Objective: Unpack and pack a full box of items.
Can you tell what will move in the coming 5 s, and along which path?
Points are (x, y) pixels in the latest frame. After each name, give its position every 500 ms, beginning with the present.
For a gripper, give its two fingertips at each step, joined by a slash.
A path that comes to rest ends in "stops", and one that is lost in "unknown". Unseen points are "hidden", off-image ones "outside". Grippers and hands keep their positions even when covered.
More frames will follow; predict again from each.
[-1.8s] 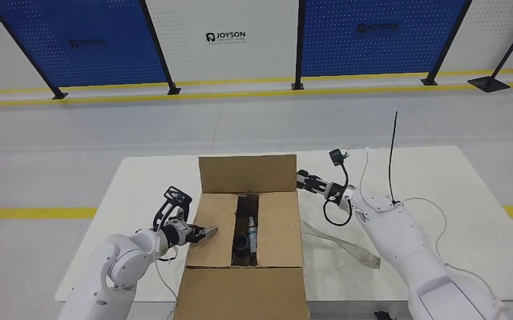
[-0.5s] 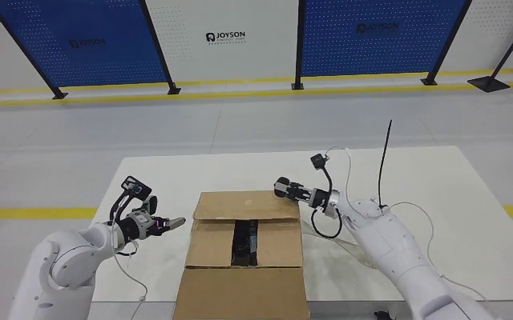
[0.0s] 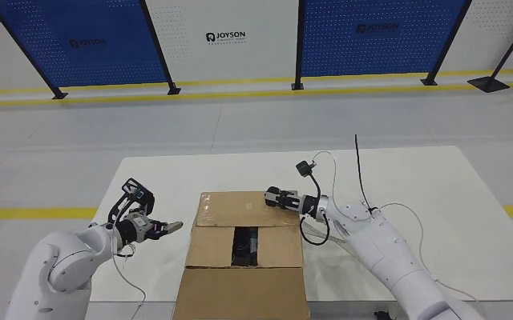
clear packing tape strip: (341, 243) (341, 243) (339, 244) (338, 245) (337, 246) (337, 246) (337, 246) (337, 246) (336, 246) (334, 244) (327, 236)
left gripper: (183, 223)/(152, 201) (161, 258)/(132, 233) (168, 268)/(143, 236) (174, 278)/(153, 240) (181, 288)/(163, 243) (197, 265)/(177, 228) (209, 251)/(187, 218) (214, 252)/(193, 215) (216, 253)/(196, 215) stops
right gripper: (265, 194)/(267, 201) (266, 194)/(268, 200) (264, 195)/(266, 202) (262, 197)/(264, 204) (261, 199)/(262, 206) (278, 184)/(279, 191) (306, 190)/(306, 198) (332, 215)/(332, 223) (331, 226)/(330, 238) (324, 230)/(321, 253) (321, 211)/(312, 242)

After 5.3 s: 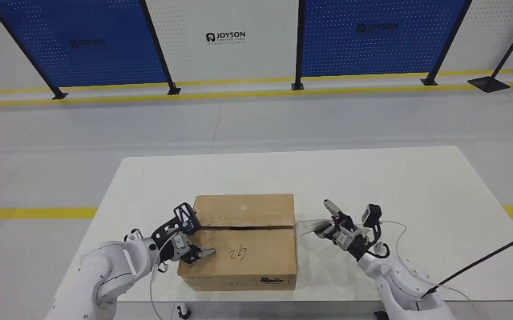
clear packing tape strip: (322, 226) (293, 215) (264, 204) (250, 226) (244, 250) (246, 250) (246, 250) (246, 250) (246, 250) (248, 248) (249, 246)
left gripper: (216, 250)/(196, 211) (212, 249)/(191, 212) (207, 248)/(185, 213) (209, 250)/(188, 214) (211, 254)/(191, 216) (208, 257)/(188, 217) (212, 253)/(192, 210) (224, 270)/(208, 222) (252, 276)/(236, 226) (257, 269)/(241, 227) (262, 263)/(247, 227)
right gripper: (325, 201)/(315, 231) (291, 198)/(288, 224) (258, 196)/(261, 217) (252, 194)/(256, 216) (257, 190)/(259, 212) (285, 172)/(278, 195) (338, 162)/(323, 187) (341, 167)/(324, 192) (345, 168)/(328, 193) (346, 170)/(329, 195) (347, 173)/(330, 197)

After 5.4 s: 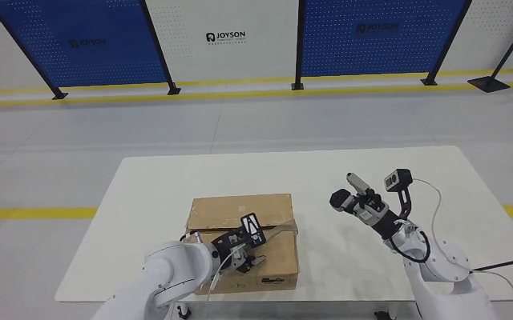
clear packing tape strip: (250, 245) (248, 237) (247, 228) (244, 222) (240, 225) (243, 218) (244, 216) (244, 214) (243, 214) (241, 220) (239, 225)
left gripper: (266, 258)/(252, 227) (265, 243)/(249, 222) (263, 229)/(247, 217) (261, 219)/(244, 214) (248, 203)/(237, 206) (228, 200)/(216, 202) (226, 208)/(215, 208) (227, 212)/(216, 209) (224, 214)/(212, 211) (218, 221)/(208, 218) (212, 228)/(204, 225)
right gripper: (348, 174)/(331, 198) (347, 174)/(330, 198) (346, 173)/(330, 198) (345, 173)/(329, 198) (343, 173)/(329, 198) (341, 174)/(327, 198) (341, 174)/(326, 198) (339, 173)/(325, 198) (337, 172)/(324, 197) (332, 174)/(320, 196) (326, 176)/(317, 195)

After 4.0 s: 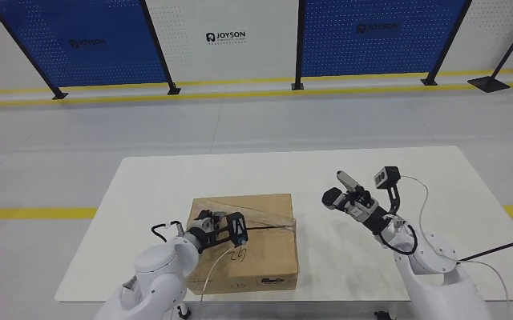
cardboard box: (240, 244) (239, 244) (238, 245) (236, 245) (236, 245) (235, 245) (234, 245) (233, 245) (231, 246) (228, 246) (227, 246)
clear packing tape strip: (243, 214) (241, 220) (239, 225) (236, 230) (236, 229) (235, 229) (234, 229) (233, 229) (231, 229) stops
left gripper: (224, 214)/(212, 211) (218, 221)/(208, 218) (212, 228)/(204, 225) (208, 233)/(201, 230) (208, 234)/(201, 231) (205, 234)/(198, 231) (197, 231)/(190, 228) (190, 228)/(183, 225) (178, 228)/(172, 225) (173, 233)/(166, 231) (175, 232)/(168, 229)
right gripper: (337, 172)/(324, 197) (332, 174)/(320, 196) (326, 176)/(317, 195) (306, 189)/(306, 198) (282, 209)/(283, 217) (267, 221)/(268, 228) (265, 223)/(266, 230) (264, 224)/(264, 231) stops

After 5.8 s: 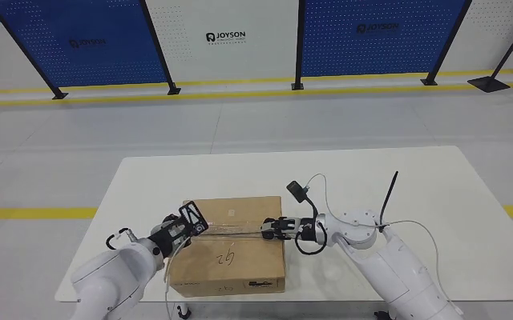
left gripper: (181, 219)/(174, 216) (184, 221)/(177, 218) (187, 224)/(180, 221) (187, 223)/(180, 221) (182, 222)/(175, 219) (181, 227)/(174, 223) (181, 227)/(174, 224) (181, 226)/(174, 223) (179, 225)/(172, 222) (181, 230)/(174, 226) (182, 231)/(175, 228)

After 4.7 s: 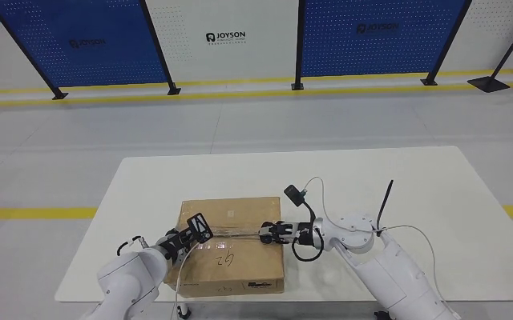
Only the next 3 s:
left gripper: (183, 233)/(176, 230) (182, 230)/(175, 226) (187, 227)/(180, 224) (185, 227)/(178, 224) (171, 216)/(164, 213) (155, 212)/(149, 209) (153, 211)/(147, 208)
right gripper: (259, 230)/(261, 237) (260, 230)/(261, 237) (259, 231)/(261, 238) (259, 227)/(261, 234) (285, 193)/(285, 201) (343, 185)/(339, 193) (358, 186)/(354, 194)

